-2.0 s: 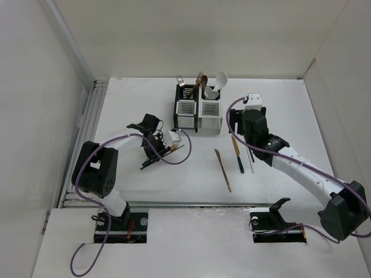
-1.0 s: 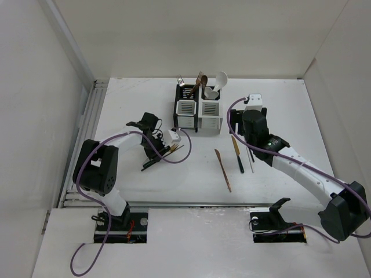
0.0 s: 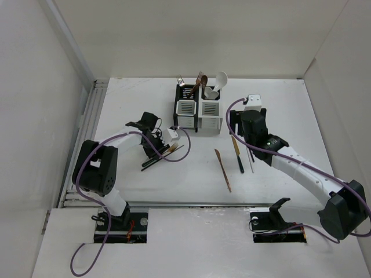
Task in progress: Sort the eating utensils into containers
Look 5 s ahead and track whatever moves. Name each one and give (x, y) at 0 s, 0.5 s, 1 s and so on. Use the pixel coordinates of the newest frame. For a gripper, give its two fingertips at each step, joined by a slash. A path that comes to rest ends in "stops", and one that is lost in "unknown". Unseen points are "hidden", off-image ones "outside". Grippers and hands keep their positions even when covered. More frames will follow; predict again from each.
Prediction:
gold fork with dark green handle: (160, 154) (160, 154) (160, 154) (163, 150) (177, 118) (191, 67) (192, 77) (194, 89) stops
robot's left gripper: (157, 154)/(159, 158) (157, 154)/(160, 159) (158, 156)/(159, 158) (160, 154)/(161, 156) (174, 125)/(175, 127) (192, 70)/(193, 71) (191, 79)/(193, 80) (186, 87)/(191, 91) (179, 78)/(187, 83) (160, 92)/(170, 97) (152, 100)/(163, 105)
robot's right gripper: (234, 121)/(252, 120) (234, 121)/(253, 120) (235, 121)/(254, 120) (237, 121)/(256, 120) (241, 117)/(261, 118) (244, 101)/(262, 104) (253, 95)/(272, 98) (248, 122)/(265, 122) (246, 138)/(254, 138) (235, 157)/(246, 156) (230, 157)/(238, 156)

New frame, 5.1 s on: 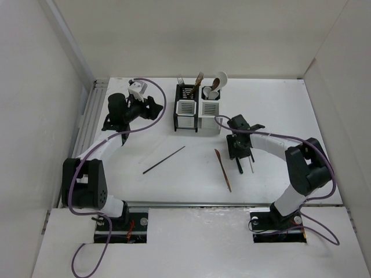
gold knife with dark green handle: (237, 155) (235, 156) (230, 105) (215, 82) (210, 96) (207, 103) stops
copper knife: (223, 170) (223, 170) (223, 170) (223, 170) (223, 170) (223, 170) (223, 170) (222, 170) (219, 171) (223, 160) (225, 110)
robot's left gripper: (152, 101)/(162, 106) (152, 104)/(162, 108) (152, 103)/(162, 108) (152, 97)/(162, 102) (152, 99)/(162, 104) (152, 104)/(162, 109) (154, 112)/(165, 118) (165, 122)/(176, 130) (164, 127)/(176, 135) (168, 131)/(180, 140) (167, 133)/(180, 143)
robot's right gripper: (232, 159)/(239, 158) (236, 160)/(236, 160) (239, 92)/(239, 92) (211, 86)/(211, 86) (210, 103)/(211, 103) (206, 107)/(218, 104) (209, 158)/(222, 152) (215, 173)/(225, 171) (218, 171)/(218, 171) (222, 164)/(222, 164) (220, 97)/(220, 97)

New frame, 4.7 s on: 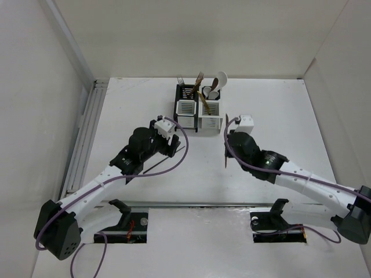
copper knife: (226, 141) (223, 80) (215, 82) (209, 97) (208, 101) stops
white chopstick: (154, 151) (154, 151) (154, 151) (154, 151) (154, 151) (154, 151) (154, 151) (153, 151) (150, 140) (158, 104) (186, 78)
robot's left gripper: (168, 133)/(180, 142) (165, 133)/(178, 142) (156, 133)/(169, 139) (155, 136)/(168, 146) (153, 142)/(165, 151) (156, 143)/(164, 151) (156, 145)/(160, 149) (154, 150)/(155, 151) (147, 154)/(148, 155) (158, 104)/(159, 105) (187, 80)/(187, 80)
robot's right gripper: (226, 142)/(226, 142) (222, 83)/(222, 83) (213, 83)/(213, 83) (209, 102)/(210, 102) (208, 98)/(220, 98) (204, 88)/(220, 83) (207, 86)/(223, 81) (217, 80)/(236, 76) (222, 83)/(241, 80) (225, 83)/(242, 82) (236, 86)/(252, 87)

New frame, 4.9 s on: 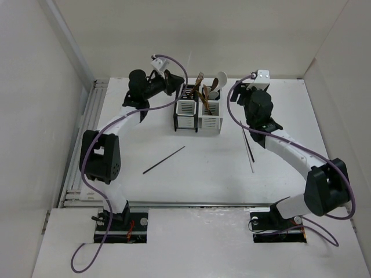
white chopstick: (185, 76) (188, 85) (191, 94) (193, 103) stops
black chopstick: (247, 141) (247, 141) (247, 141) (247, 141) (249, 141) (249, 128) (247, 111) (204, 92) (178, 88) (179, 98) (179, 101)
robot's left gripper: (183, 78)/(184, 79) (189, 86)/(190, 87) (188, 95)/(189, 96) (182, 97)/(188, 100) (175, 102)/(183, 105) (165, 102)/(174, 105) (171, 100)/(179, 105) (154, 100)/(164, 104) (142, 120)/(152, 123) (146, 140)/(155, 147) (159, 155)/(164, 167)
robot's right gripper: (235, 85)/(251, 86) (247, 89)/(265, 91) (249, 122)/(258, 121) (250, 143)/(256, 143) (248, 145)/(253, 145) (251, 143)/(251, 143) (247, 116)/(247, 116) (187, 78)/(187, 78) (179, 93)/(179, 93) (181, 103)/(187, 100) (191, 93)/(200, 89)

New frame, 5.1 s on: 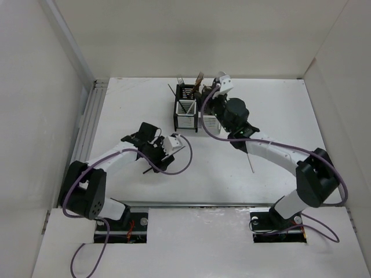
black chopstick: (164, 160) (164, 160) (166, 161) (178, 127) (188, 90) (190, 88) (192, 99) (194, 102) stops
white chopstick: (246, 151) (246, 151) (246, 151) (246, 151) (246, 151) (246, 151) (246, 151) (247, 151) (250, 146) (237, 116) (201, 76)
robot's left gripper: (161, 157)/(166, 169) (160, 156)/(164, 166) (165, 161)/(166, 162) (178, 131)/(179, 133) (190, 83)/(191, 84) (188, 91)/(189, 92) (183, 101)/(191, 104) (173, 98)/(185, 101) (163, 98)/(176, 101) (148, 101)/(161, 104) (133, 109)/(148, 111)
robot's right gripper: (194, 93)/(204, 89) (211, 100)/(222, 97) (220, 101)/(232, 99) (238, 102)/(249, 101) (245, 106)/(254, 106) (253, 112)/(264, 112) (243, 143)/(257, 142) (244, 152)/(252, 152) (248, 151)/(248, 151) (249, 111)/(249, 111) (187, 71)/(187, 71)

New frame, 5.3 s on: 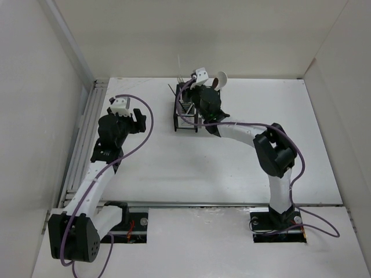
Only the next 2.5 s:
white chopstick: (181, 79) (183, 94) (184, 98) stops
robot's left gripper: (130, 114)/(145, 116) (130, 116)/(144, 117) (131, 116)/(146, 117) (139, 120)/(154, 122) (137, 132)/(157, 132) (134, 136)/(156, 136)
robot's right gripper: (180, 83)/(180, 83) (182, 99)/(183, 98) (187, 97)/(197, 94) (247, 89)/(271, 91) (271, 136)/(293, 143) (275, 141)/(296, 152)

